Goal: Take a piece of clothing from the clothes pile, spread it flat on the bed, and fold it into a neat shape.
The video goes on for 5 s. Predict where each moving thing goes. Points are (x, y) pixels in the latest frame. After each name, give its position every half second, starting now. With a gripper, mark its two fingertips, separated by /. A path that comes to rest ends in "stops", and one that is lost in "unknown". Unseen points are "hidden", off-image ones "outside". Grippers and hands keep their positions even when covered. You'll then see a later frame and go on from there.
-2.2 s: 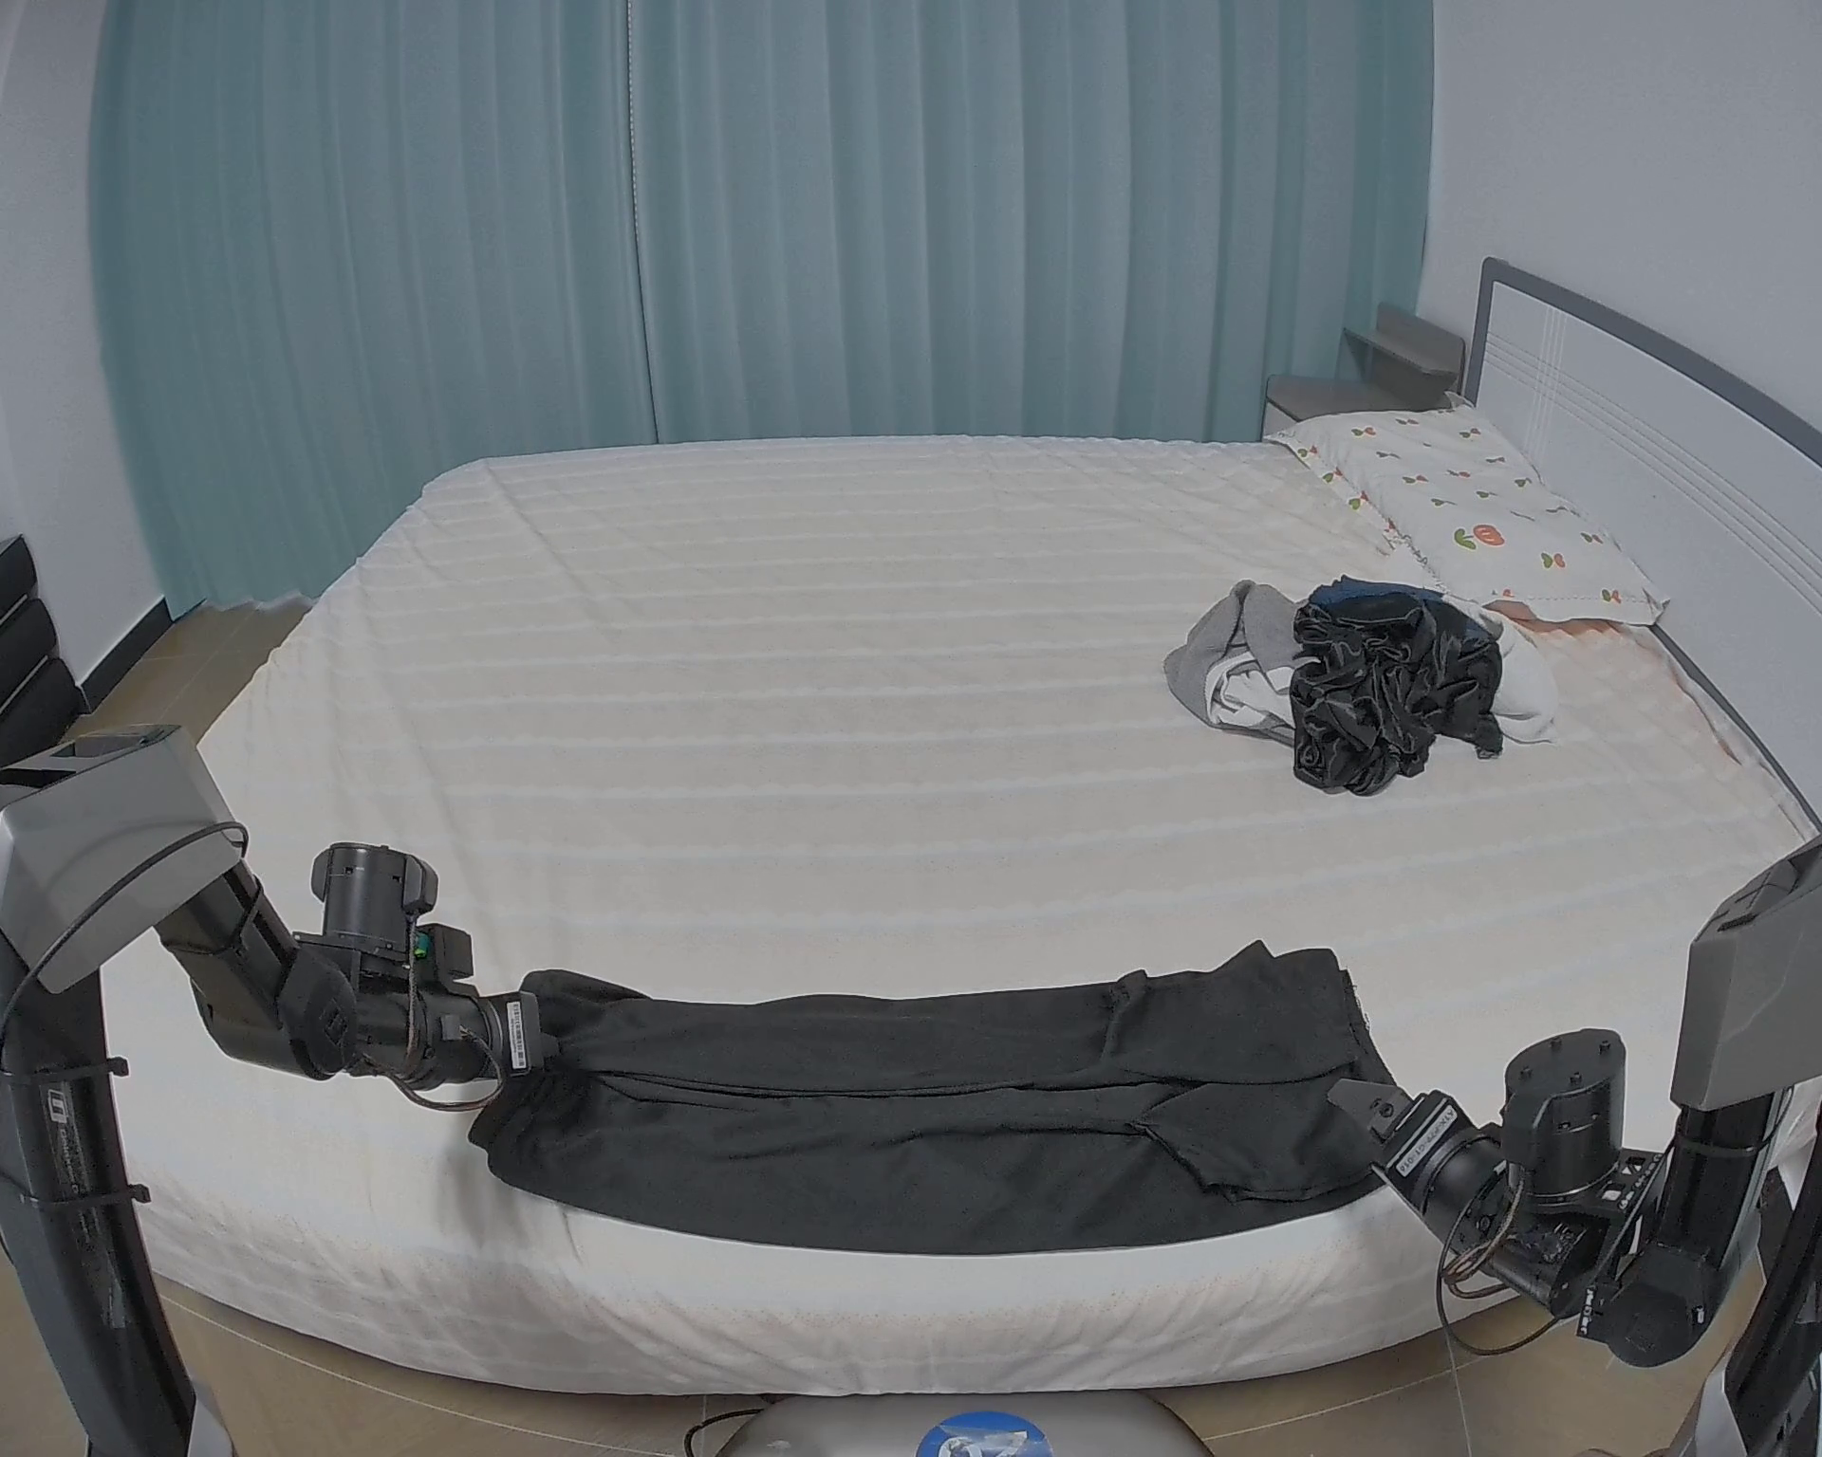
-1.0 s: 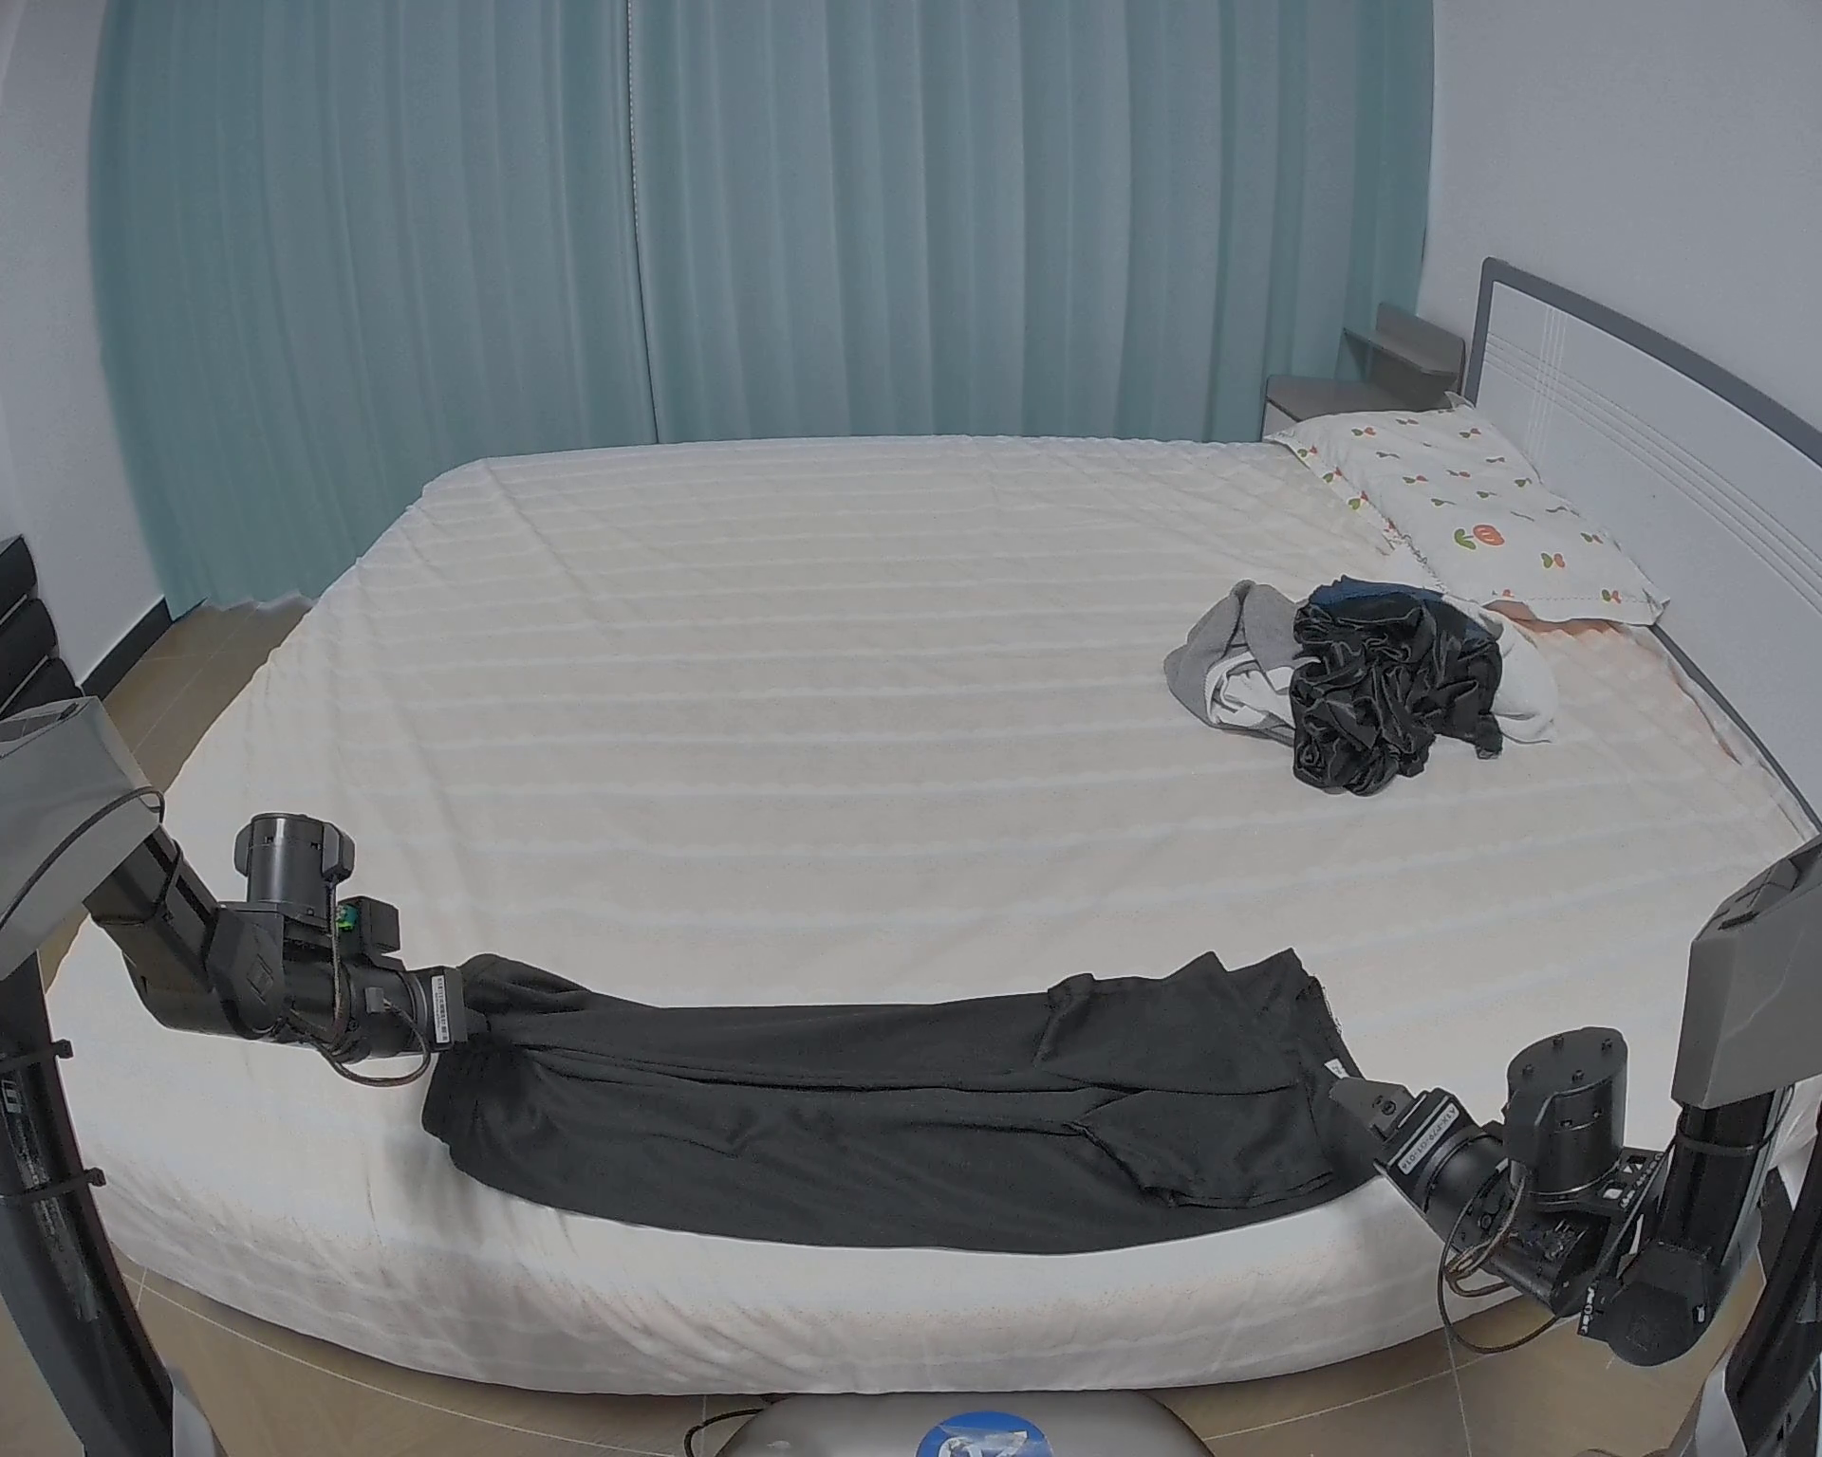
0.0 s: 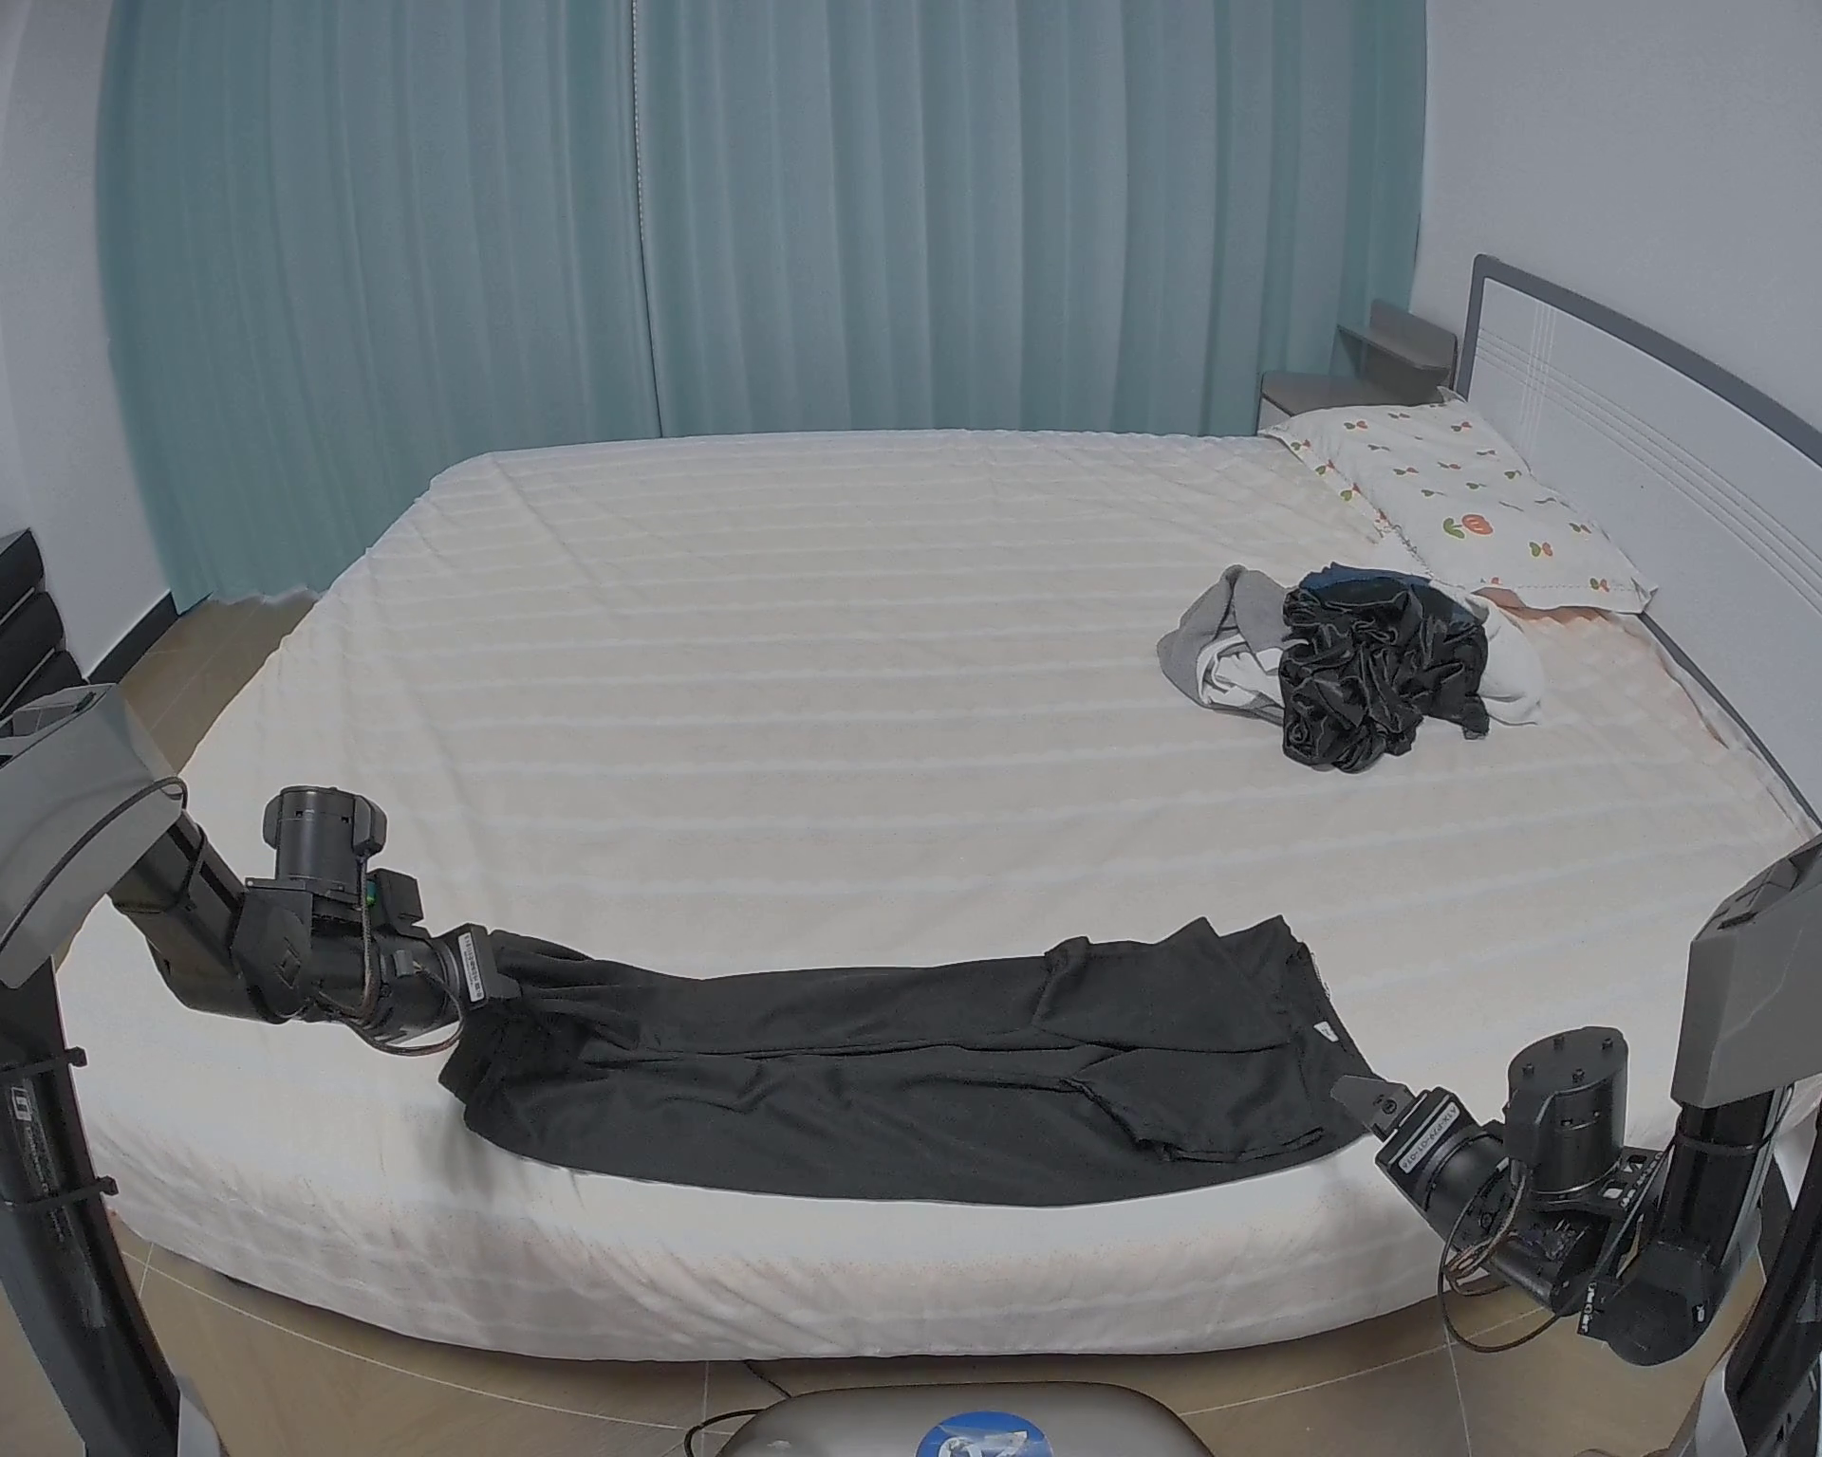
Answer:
black trousers: (925, 1070) (925, 1070) (883, 1073) (803, 1074) (726, 1076) (655, 1076) (655, 1077) (655, 1078) (700, 1081) (814, 1086) (925, 1093)
robot's left gripper: (519, 992)/(526, 990) (556, 982)/(563, 979) (591, 970)/(599, 967) (668, 979)/(678, 977) (769, 962)/(779, 958) (785, 955)/(799, 949) (725, 978)/(840, 902) (576, 1048)/(647, 933) (530, 1052)/(582, 928) (517, 1048)/(564, 924) (515, 1055)/(562, 932)
robot's right gripper: (1347, 1078)/(1417, 1162) (1347, 1079)/(1417, 1162) (1347, 1078)/(1417, 1162) (1346, 1082)/(1417, 1165) (1345, 1085)/(1416, 1168) (1344, 1085)/(1415, 1168) (1345, 1079)/(1416, 1162) (1286, 1077)/(1378, 1128) (1227, 1045)/(1330, 1085) (1152, 1017)/(1264, 1050) (1090, 994)/(1214, 1015)

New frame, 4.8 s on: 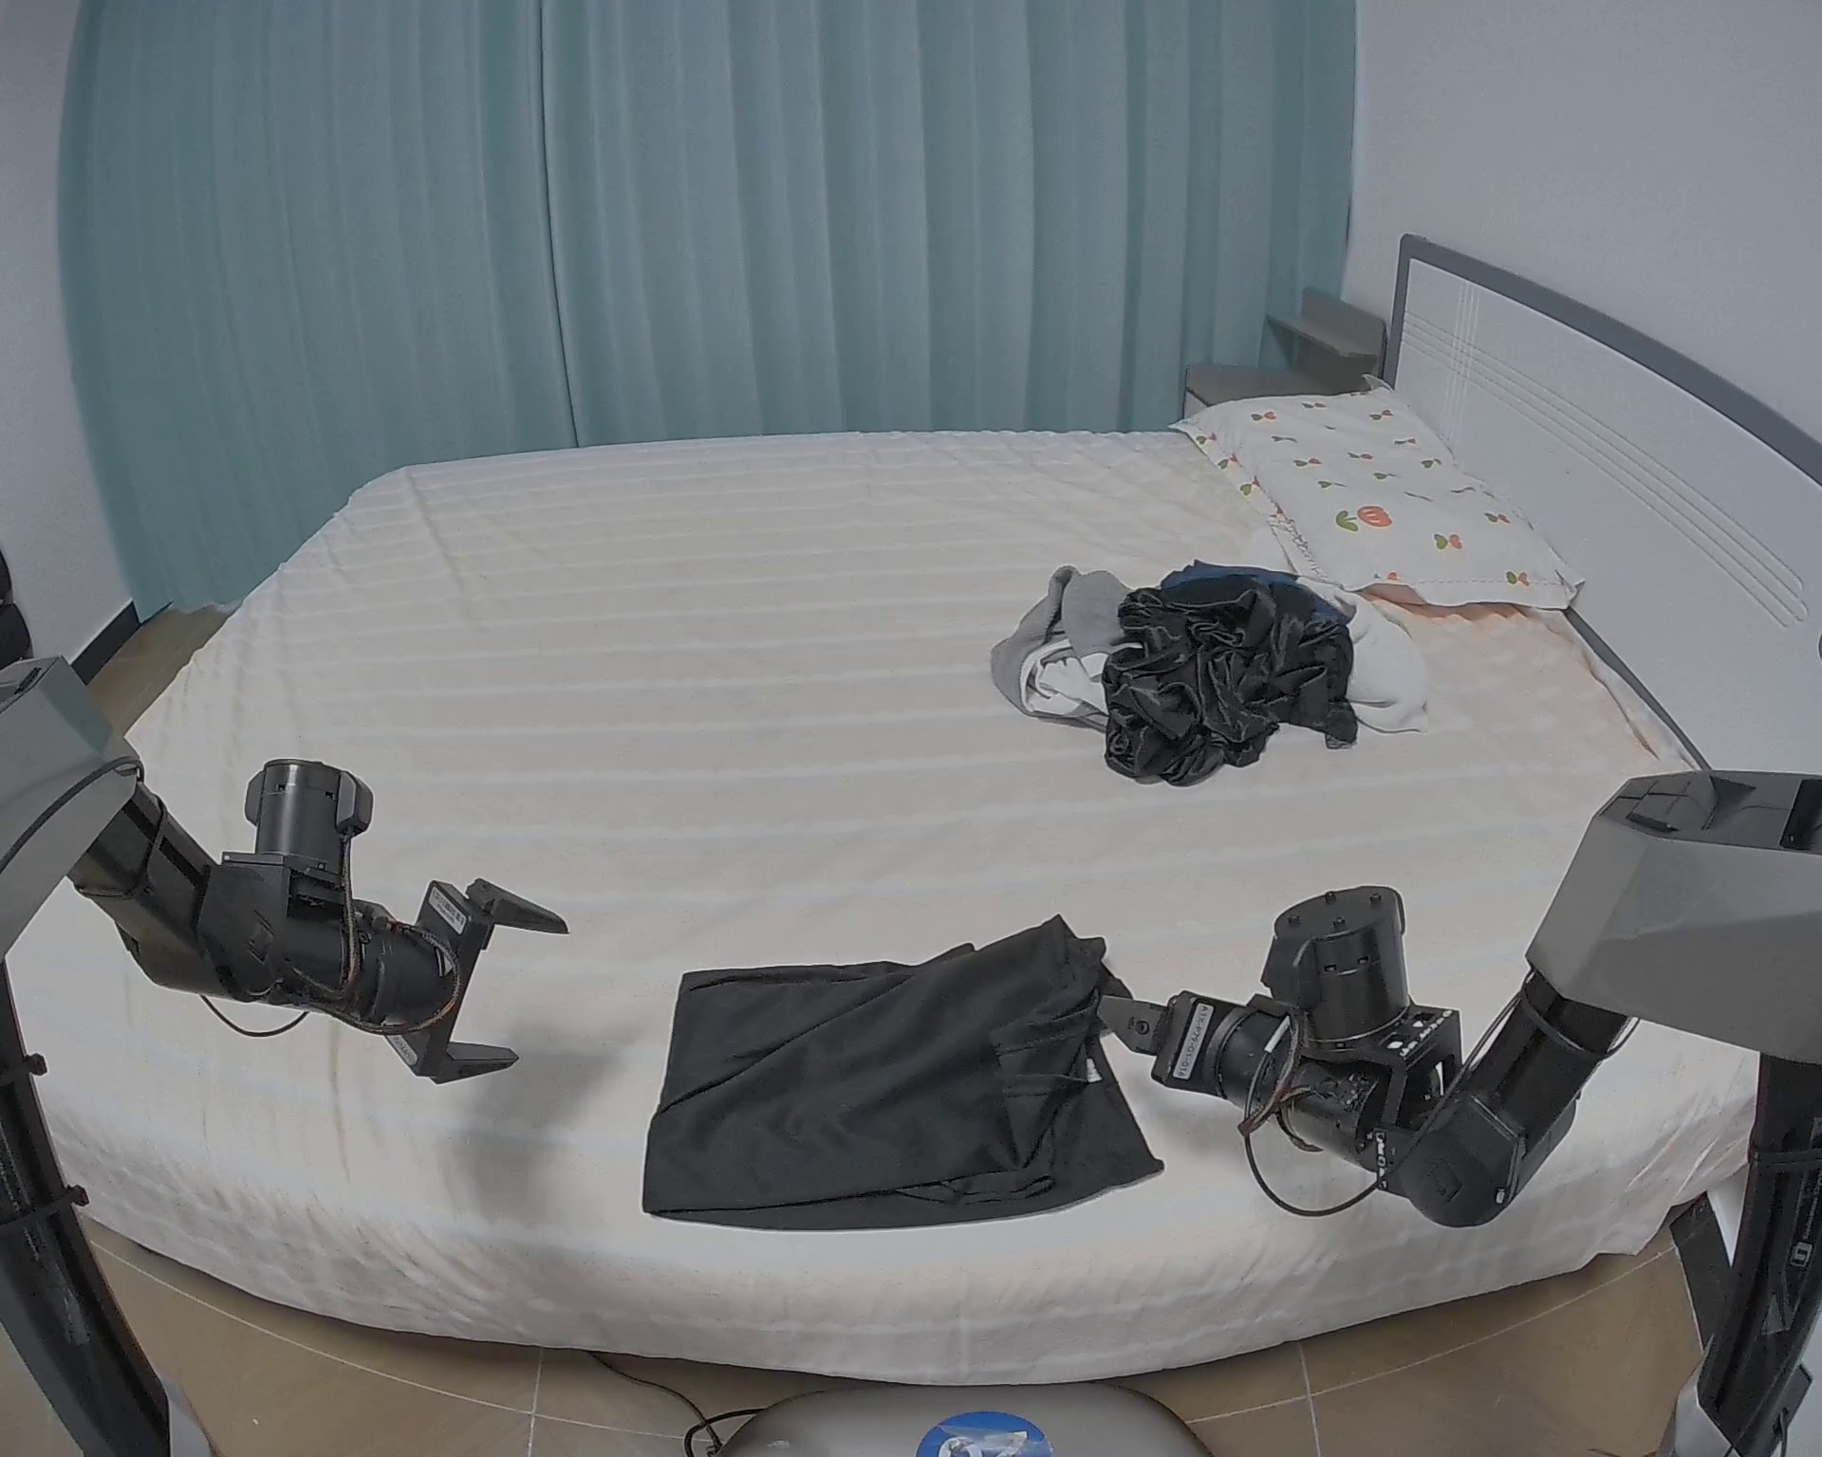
black trousers: (894, 1090) (971, 1098) (974, 1101) (978, 1101) (981, 1101) (983, 1121) (984, 1146) (986, 1160) (989, 1157) (991, 1151) (991, 1127)
robot's right gripper: (1109, 989)/(1228, 1017) (1064, 1024)/(1195, 1025) (1119, 1061)/(1153, 1058) (1217, 1096)/(1224, 1096) (1189, 1113)/(1312, 1121) (1195, 942)/(1295, 999) (1130, 941)/(1216, 991) (1189, 978)/(1194, 981) (1210, 973)/(1223, 983) (1185, 1013)/(1278, 1064) (1166, 1097)/(1258, 1123)

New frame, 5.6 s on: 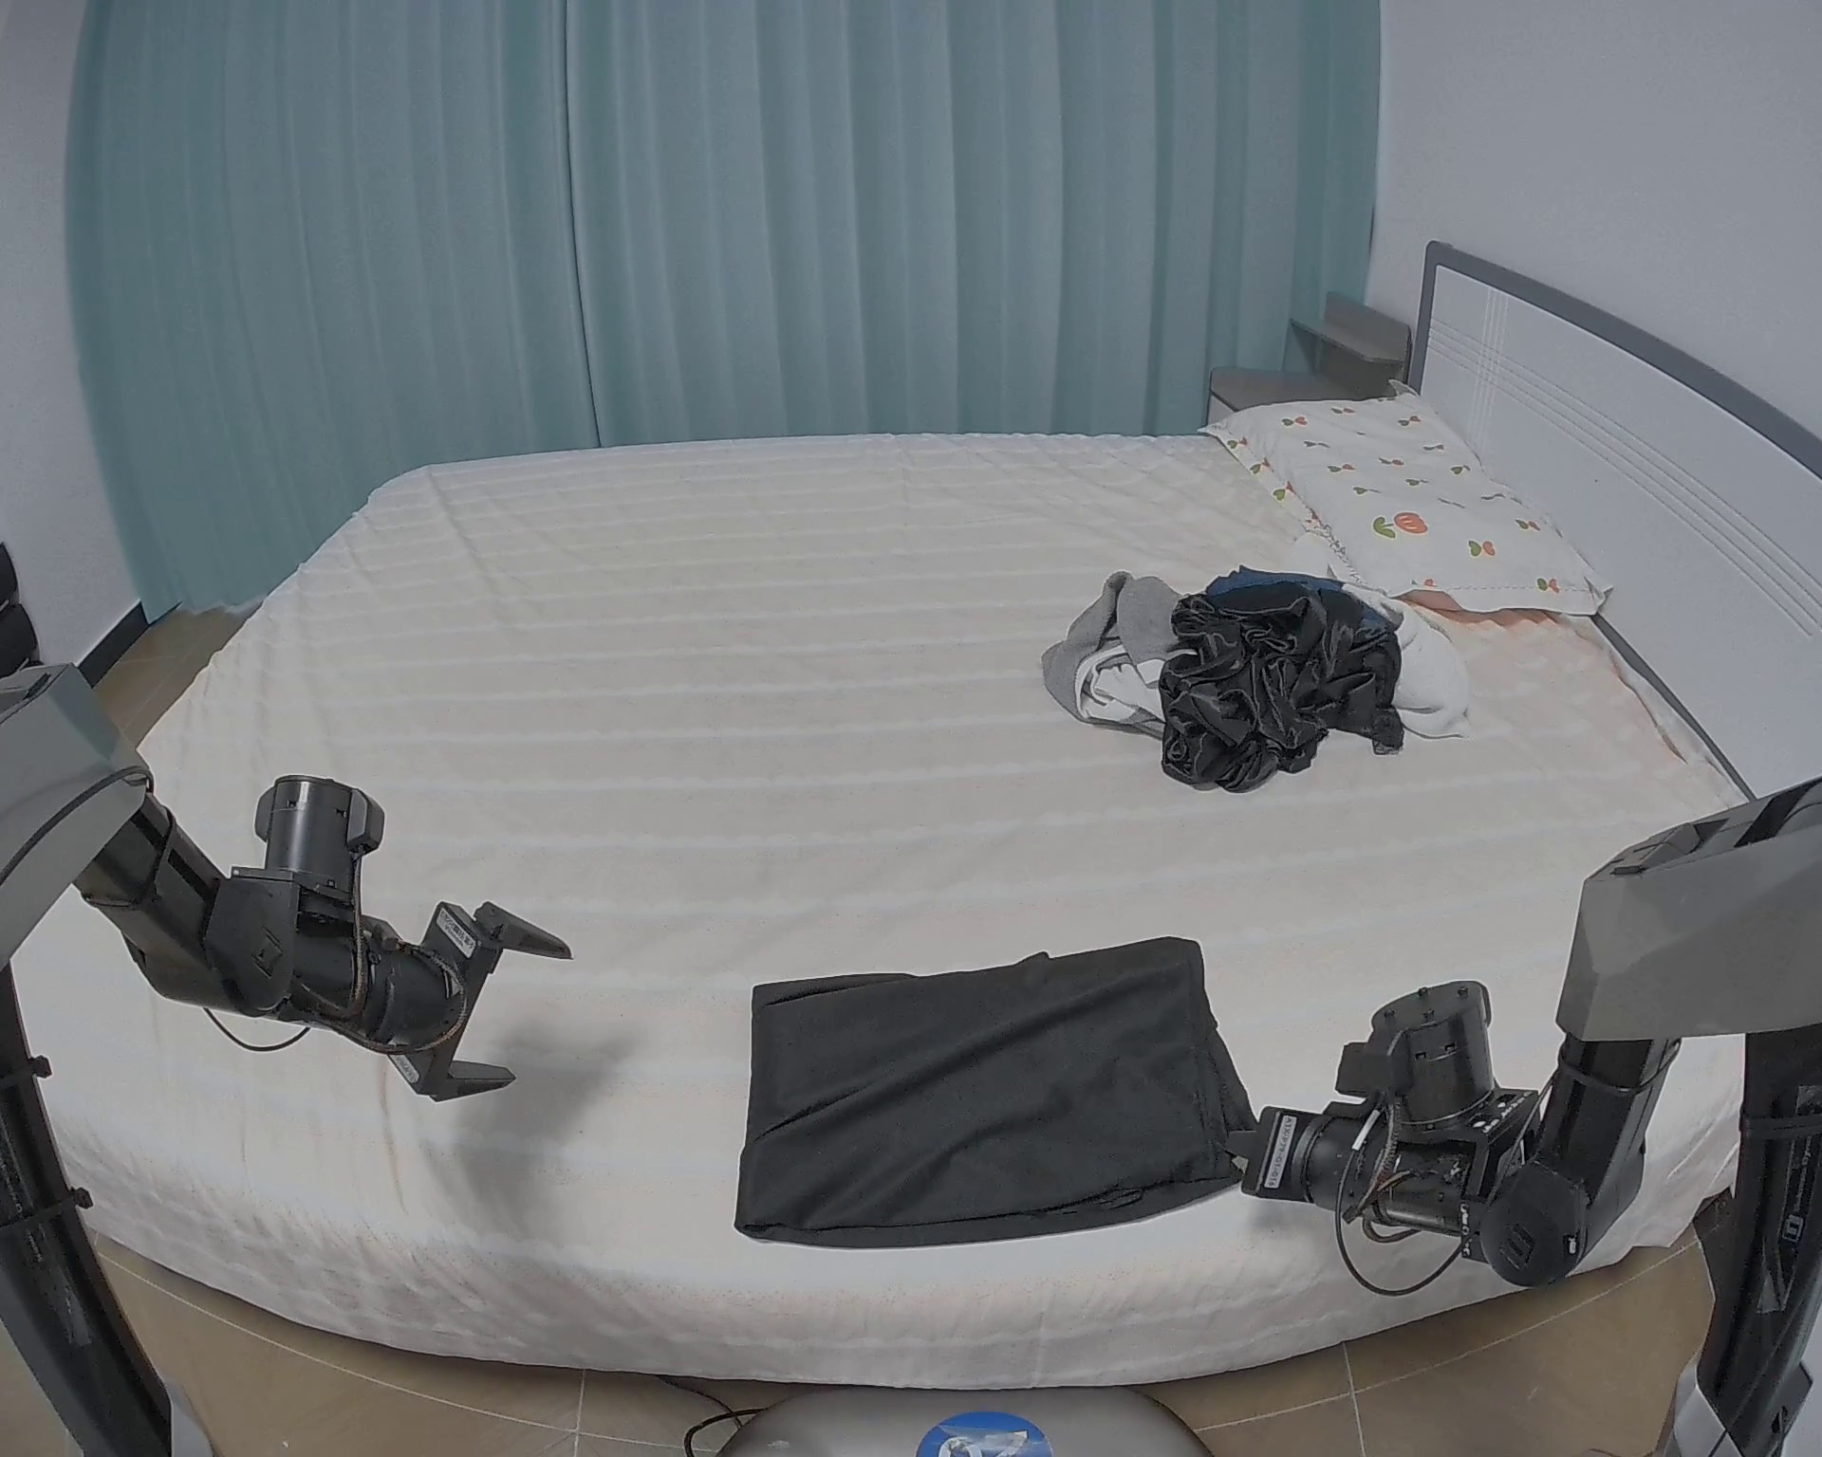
black trousers: (991, 1098) (1003, 1102) (1005, 1104) (1005, 1108) (1007, 1125) (1009, 1142) (1011, 1152) (1011, 1152) (1002, 1154) (959, 1159) (917, 1165)
robot's left gripper: (512, 1071)/(566, 953) (517, 1076)/(572, 958) (517, 1077)/(572, 959) (514, 1068)/(571, 954) (521, 1076)/(579, 964) (522, 1077)/(580, 965) (522, 1077)/(580, 965) (519, 1080)/(579, 969) (554, 1110)/(620, 997) (576, 1083)/(642, 972) (605, 1103)/(695, 1035)
robot's right gripper: (1241, 1127)/(1247, 1128) (1266, 1144)/(1272, 1145) (1227, 1086)/(1328, 1102) (1178, 963)/(1263, 1017) (1192, 975)/(1208, 989) (1231, 973)/(1235, 977) (1240, 968)/(1251, 978) (1245, 970)/(1321, 1041) (1376, 1016)/(1442, 1095) (1412, 1017)/(1476, 1099) (1402, 1026)/(1468, 1105)

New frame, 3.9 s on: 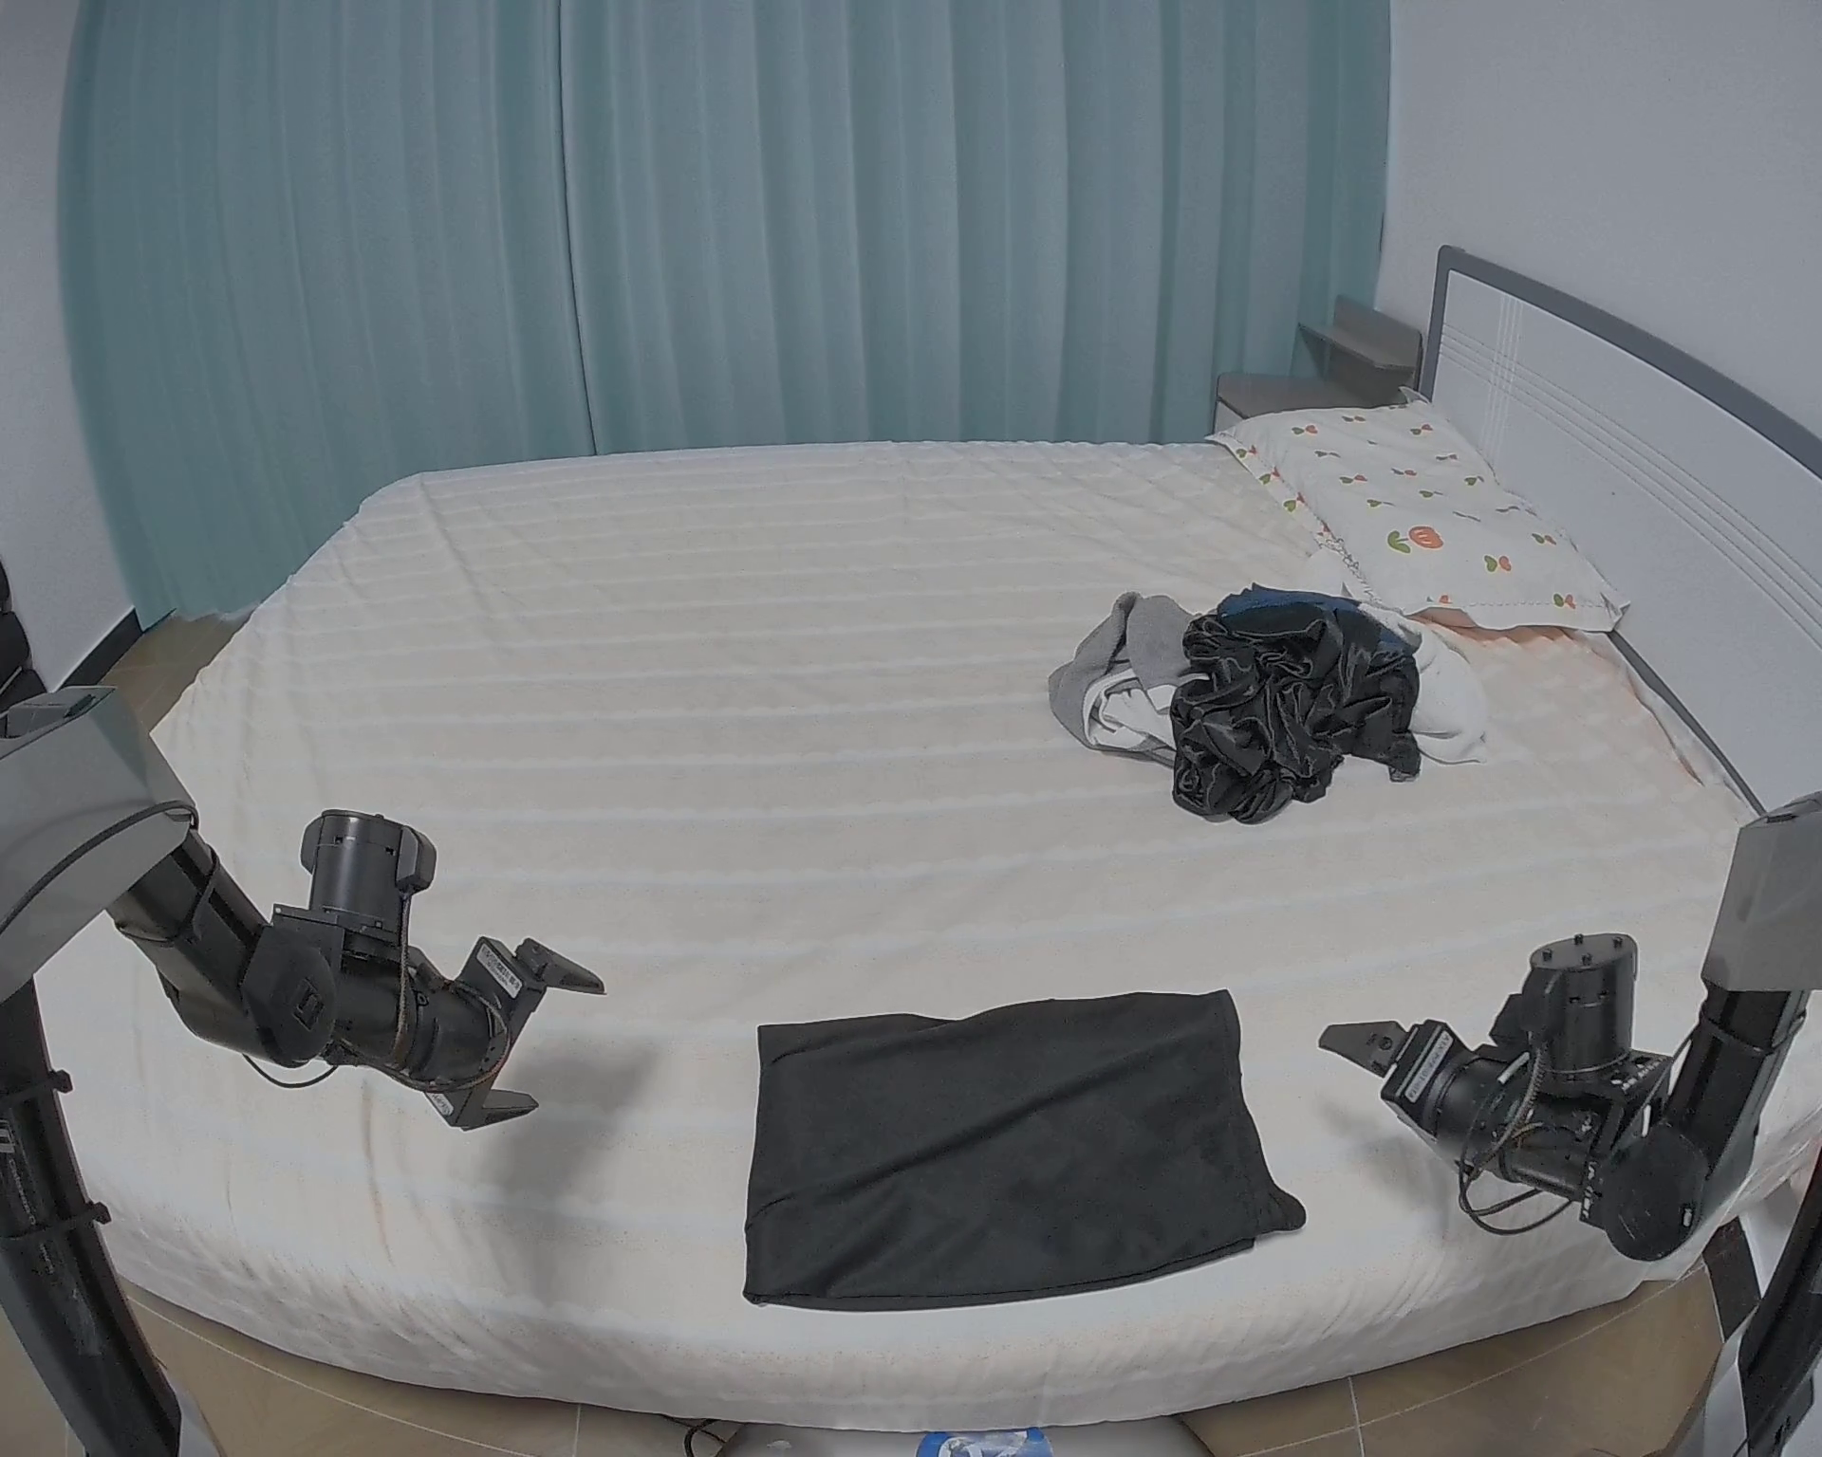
black trousers: (1011, 1152) (968, 1158) (925, 1164) (883, 1170) (883, 1170) (883, 1170) (877, 1171) (863, 1174) (851, 1179) stops
robot's left gripper: (544, 1101)/(608, 990) (575, 1095)/(643, 983) (587, 1088)/(673, 1011) (635, 1154)/(737, 1104) (617, 1166)/(718, 1116) (632, 1170)/(737, 1129) (676, 1160)/(684, 1157) (642, 1149)/(649, 1145) (621, 1152)/(628, 1147) stops
robot's right gripper: (1348, 1022)/(1419, 1098) (1413, 1016)/(1477, 1098) (1405, 1022)/(1471, 1102) (1390, 1029)/(1453, 1113) stops

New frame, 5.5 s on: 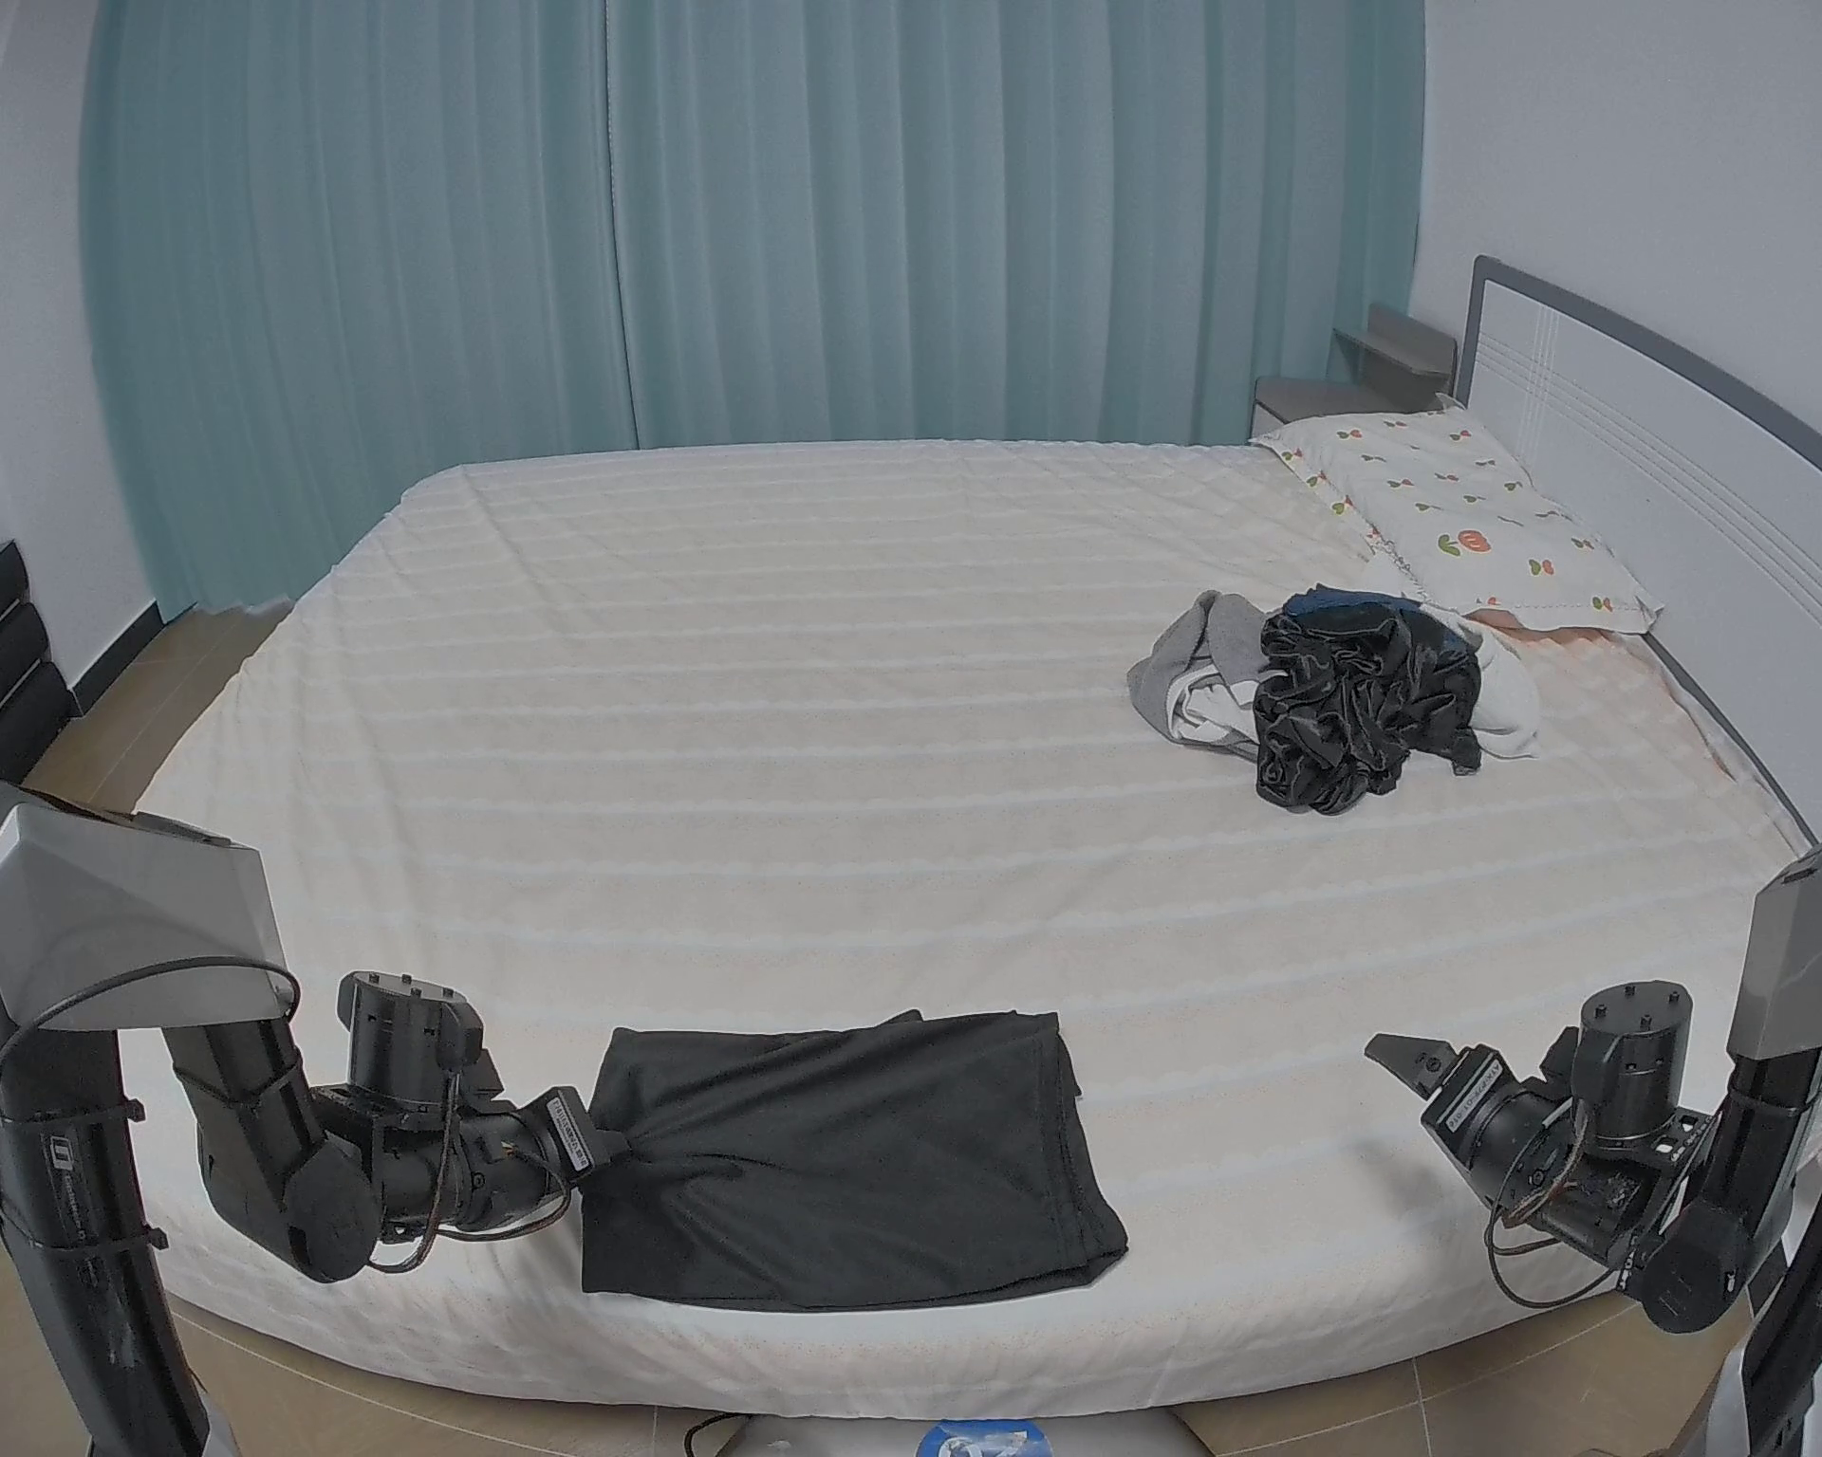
robot's left gripper: (614, 1144)/(622, 1140) (608, 1141)/(615, 1136) (606, 1144)/(613, 1139) (609, 1153)/(616, 1149) (563, 1145)/(655, 1086) (599, 1070)/(685, 1007) (620, 1042)/(624, 1038) (598, 1032)/(602, 1028) (596, 1034)/(600, 1029) (594, 1033)/(598, 1029) (584, 1043)/(616, 1009)
robot's right gripper: (1379, 1036)/(1443, 1120) (1377, 1038)/(1441, 1122) (1376, 1040)/(1440, 1124) (1372, 1038)/(1436, 1120) (1285, 1045)/(1356, 1114) (1194, 1029)/(1276, 1085) (1112, 998)/(1198, 1054) (1006, 965)/(1100, 1016) (1028, 1008)/(1034, 1011) (1063, 961)/(1068, 964) (1037, 955)/(1073, 976)

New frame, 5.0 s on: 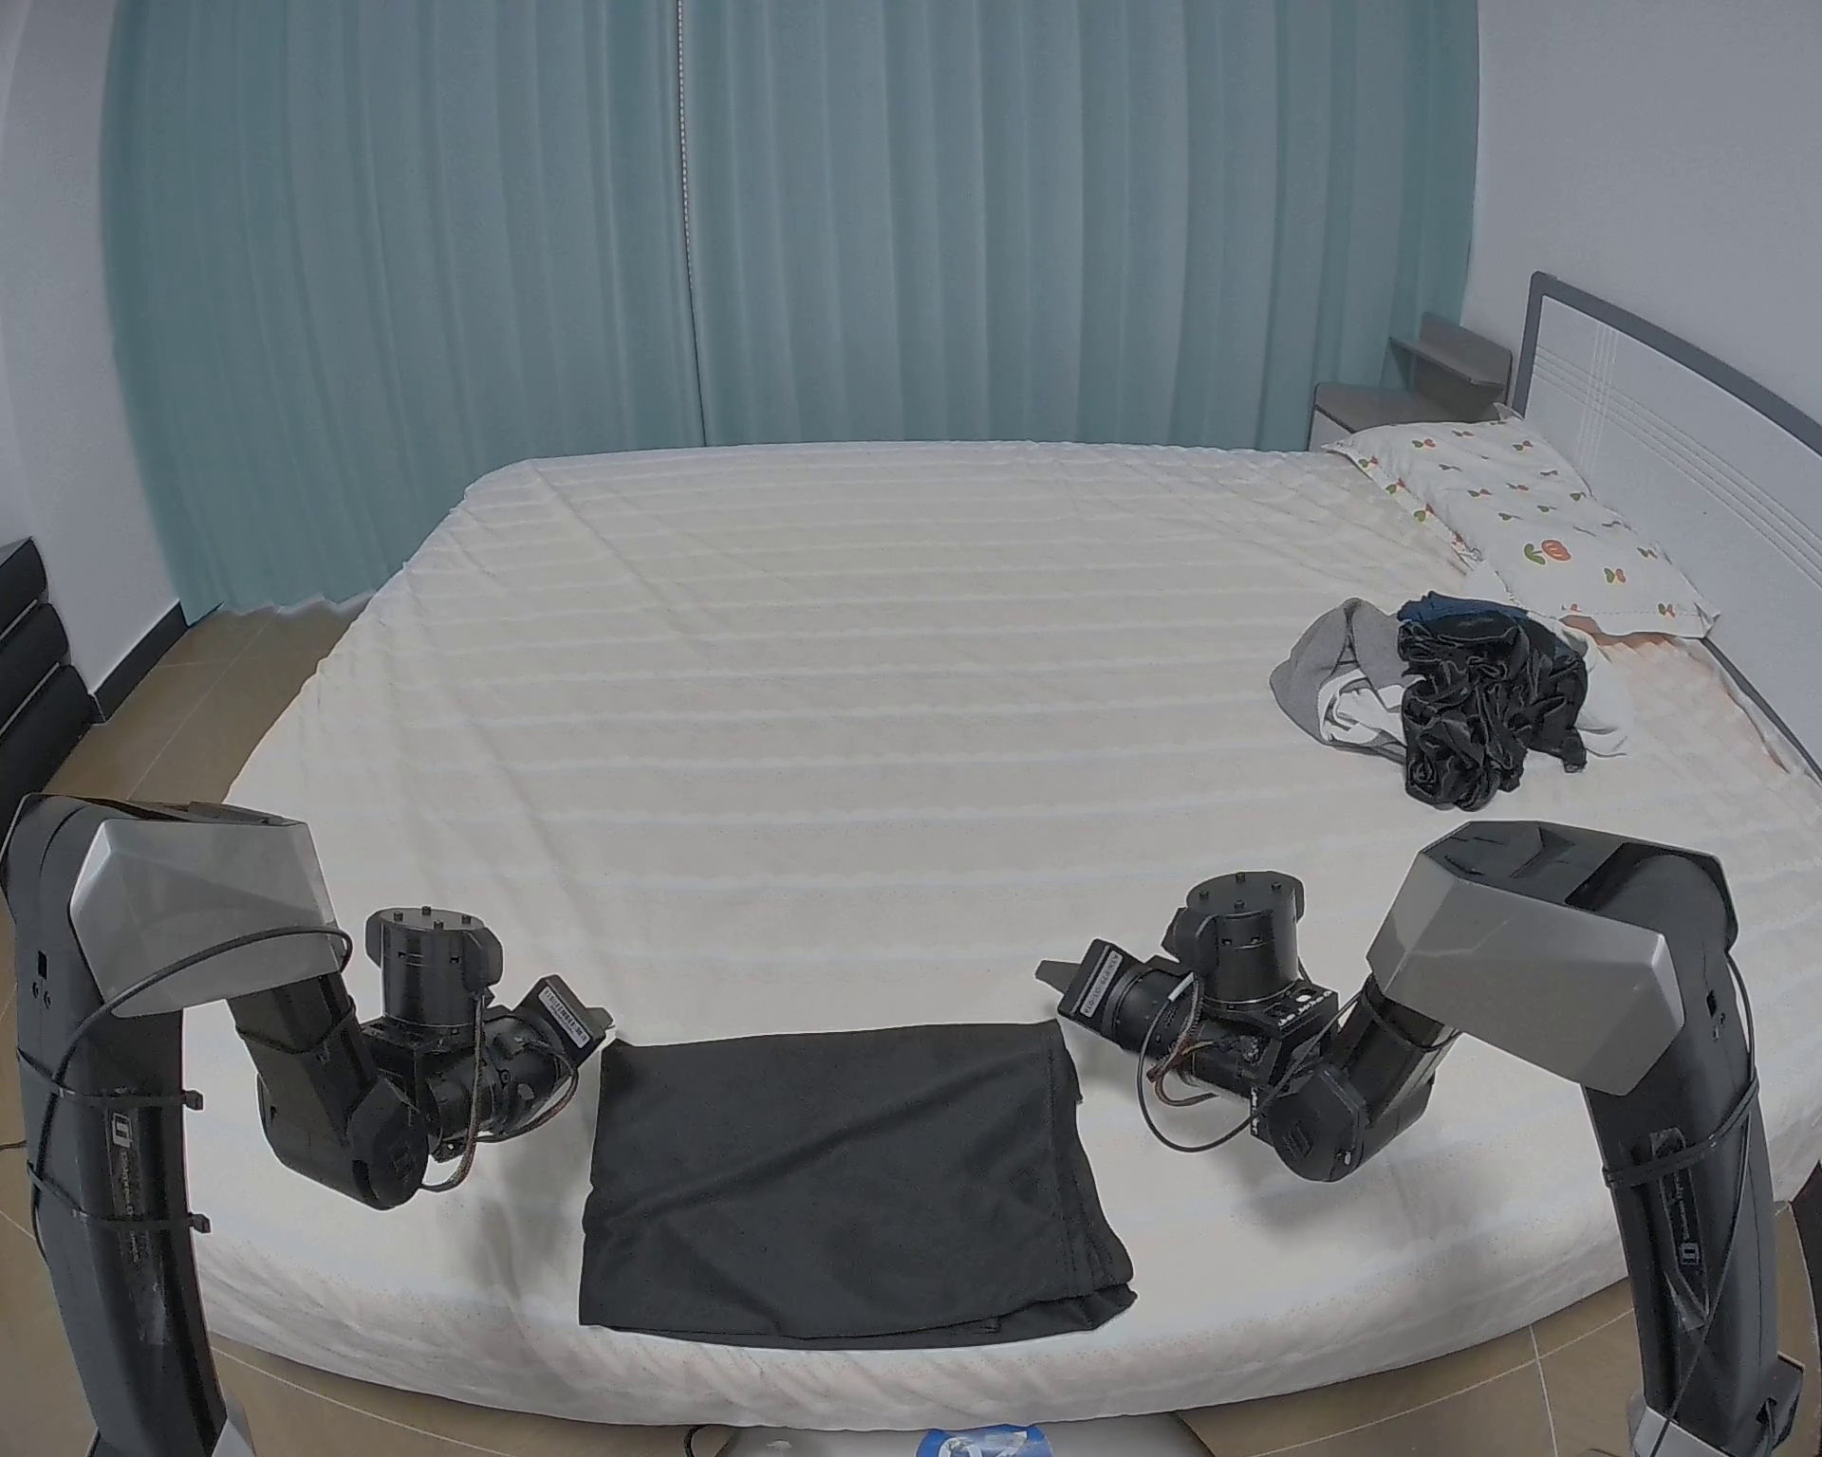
robot's left gripper: (584, 1043)/(616, 1009) (558, 1068)/(632, 987) (553, 1071)/(623, 988) (549, 1070)/(619, 987) (549, 1070)/(619, 987) (549, 1071)/(619, 988) (550, 1071)/(619, 988) (551, 1071)/(621, 989) (550, 1072)/(621, 989) (529, 1038)/(599, 953) (401, 905)/(487, 829)
robot's right gripper: (1037, 955)/(1073, 976) (1032, 1047)/(1131, 1081) (1004, 1216)/(1115, 1209) (1054, 1246)/(1083, 1242) (1101, 1262)/(1107, 1260) (1066, 1244)/(1155, 1226) (991, 1028)/(1099, 1037) (1039, 1020)/(1046, 1021) (1024, 1011)/(1069, 1021) (1093, 951)/(1191, 983) (1335, 823)/(1429, 853)

